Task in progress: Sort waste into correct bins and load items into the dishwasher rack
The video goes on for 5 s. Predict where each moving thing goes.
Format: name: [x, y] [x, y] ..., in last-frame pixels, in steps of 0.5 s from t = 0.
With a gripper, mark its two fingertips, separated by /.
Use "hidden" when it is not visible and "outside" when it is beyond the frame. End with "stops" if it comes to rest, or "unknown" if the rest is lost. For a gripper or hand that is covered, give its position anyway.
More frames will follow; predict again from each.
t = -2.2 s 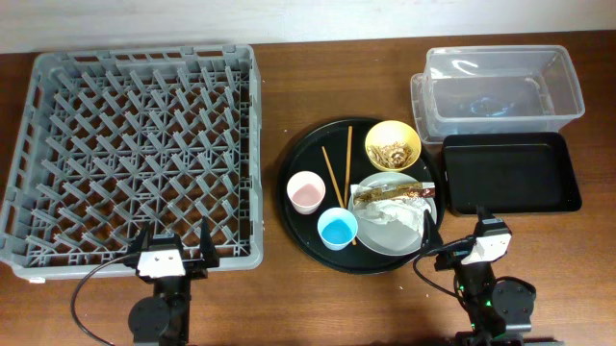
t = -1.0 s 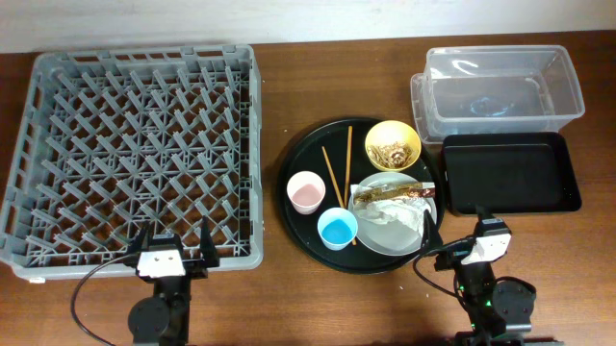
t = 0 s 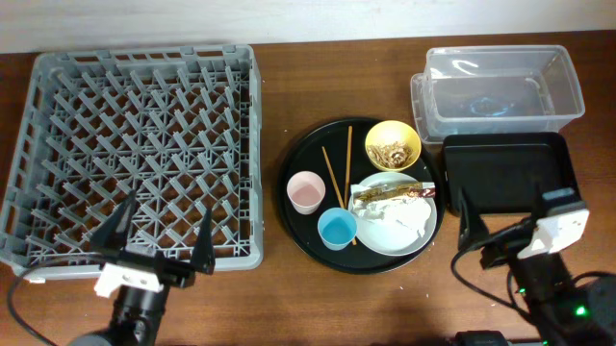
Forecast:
gold-brown wrapper: [393, 193] [393, 193] [393, 193] [393, 193] [393, 193] [393, 194] [393, 196] [413, 189] [452, 140] hidden hidden
crumpled white napkin: [396, 211] [396, 211] [396, 211] [396, 211] [394, 210] [391, 210] [388, 212] [408, 203] [448, 150] hidden hidden
robot's left gripper: [135, 192]/[205, 207] [144, 127]/[207, 139] [153, 130]/[212, 139] [154, 132]/[213, 141] stops
robot's right gripper: [461, 188]/[528, 172] [440, 177]/[495, 161] [407, 160]/[450, 168] [397, 165]/[445, 190] [382, 189]/[419, 216] [382, 190]/[418, 216] [387, 201]/[414, 218] [407, 198]/[407, 199] [464, 127]/[464, 127] [465, 78]/[471, 82] [457, 74]/[504, 94]

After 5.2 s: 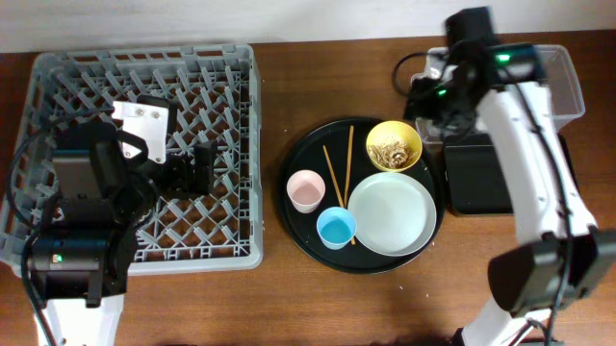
yellow bowl: [394, 146] [394, 146] [401, 146] [440, 145] [478, 144] [492, 147] [506, 150] [503, 152] [435, 148] [390, 147] [390, 153]
food scraps: [391, 155] [393, 155] [403, 155] [445, 152] [486, 148] [492, 162] [498, 175] [502, 186] stops
robot's right gripper: [407, 115]/[441, 124] [357, 141]/[373, 139] [366, 157]/[371, 156] [387, 136]/[387, 136] [455, 136]/[455, 136] [489, 152]/[489, 152] [509, 140]/[509, 140] [528, 140]/[528, 140] [466, 123]/[466, 123] [369, 147]/[369, 147] [361, 152]/[386, 152]

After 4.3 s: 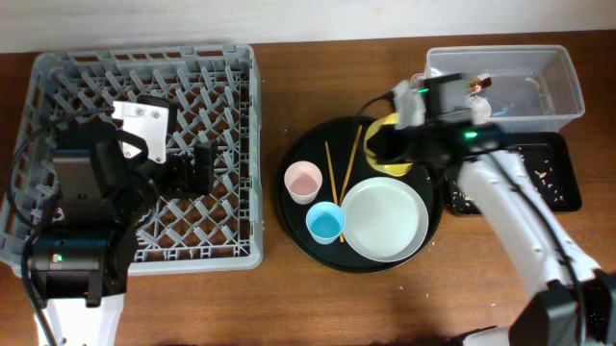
blue cup: [325, 222] [325, 222] [325, 222] [326, 222] [329, 217] [314, 202] [287, 172] [262, 143] [257, 140] [228, 136] [217, 164]
robot's left gripper: [155, 135]/[213, 144] [155, 135]/[213, 143] [155, 135]/[213, 143] [155, 135]/[213, 143] [155, 135]/[213, 143] [184, 141]/[234, 143] [257, 146]/[255, 125] [273, 153]/[267, 134] [273, 153]/[270, 137] [225, 126]/[231, 117] [194, 195]/[226, 188]
robot's right gripper: [370, 144]/[370, 144] [371, 150]/[373, 150] [351, 148]/[385, 148] [331, 213]/[358, 210] [347, 215]/[347, 215] [376, 166]/[376, 166] [322, 132]/[322, 132] [280, 137]/[280, 137] [270, 141]/[283, 136] [340, 129]/[362, 142] [358, 151]/[391, 165]

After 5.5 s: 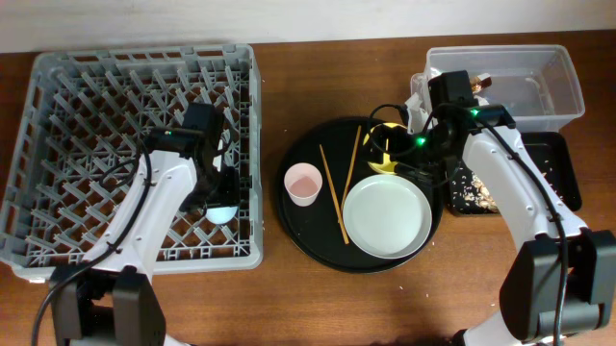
pink cup: [303, 184] [303, 184] [326, 151] [321, 123] [295, 122] [274, 132] [252, 145] [231, 159] stops
robot's left gripper: [202, 206]/[233, 202] [192, 163]/[242, 156] [198, 153]/[243, 147] [276, 112]/[276, 119] [303, 119]/[302, 133] [287, 120]/[301, 128] [210, 132]/[244, 136] [217, 156]/[247, 157] [218, 146]/[247, 147] [209, 151]/[255, 152] [209, 130]/[260, 131]
robot's right gripper: [360, 155]/[394, 169] [322, 173]/[354, 174] [325, 185]/[326, 185] [332, 119]/[332, 119] [302, 119]/[302, 119] [332, 108]/[347, 115] [360, 128]/[390, 142] [364, 133]/[397, 147] [365, 135]/[398, 148] [365, 136]/[398, 149] [374, 148]/[403, 158]

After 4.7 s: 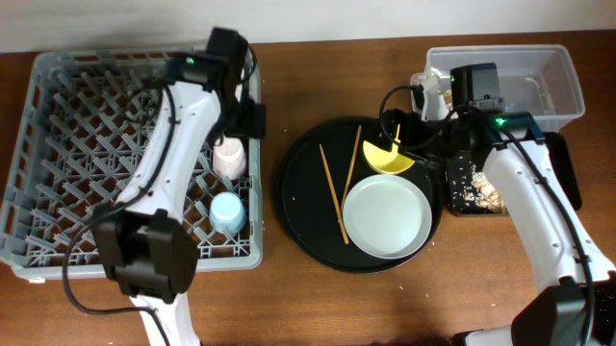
pale grey plate: [387, 216] [387, 216] [387, 216] [387, 216] [387, 216] [387, 216] [387, 216] [387, 216] [387, 216] [380, 220] [375, 223]
wooden chopstick: [334, 194] [334, 194] [334, 194] [334, 194] [334, 194] [334, 194] [334, 194] [334, 194] [334, 194] [330, 195] [319, 196]
robot's left gripper: [208, 134]/[256, 135] [194, 126]/[250, 127] [254, 141]/[304, 145] [262, 133]/[312, 138] [273, 122]/[323, 129] [266, 119]/[317, 125] [266, 119]/[317, 125] [315, 107]/[363, 116] [357, 135]/[386, 141] [362, 145]/[380, 149] [372, 146]/[372, 146]
robot's right gripper: [365, 136]/[398, 149] [392, 154]/[426, 162] [399, 155]/[443, 164] [399, 152]/[441, 161] [408, 148]/[432, 158] [407, 156]/[423, 162] [409, 158]/[420, 163] [465, 110]/[500, 128] [476, 126]/[519, 148] [476, 127]/[519, 149] [471, 125]/[523, 152]

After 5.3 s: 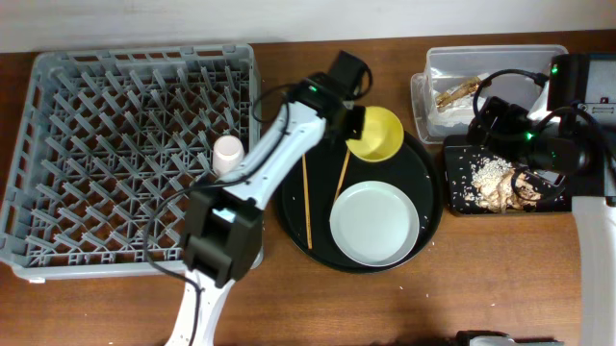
yellow bowl: [374, 134] [267, 74] [141, 33] [195, 70] [189, 62] [197, 67] [215, 76] [228, 93] [232, 104] stops
robot's left gripper: [352, 129]/[352, 129] [233, 72]/[233, 72] [134, 45]/[134, 45] [188, 71]/[188, 71] [184, 63]/[184, 63] [198, 73]/[198, 73] [217, 74]/[217, 74] [255, 85]/[279, 94] [313, 156]/[348, 170] [347, 184]/[366, 195] [349, 192]/[358, 197]

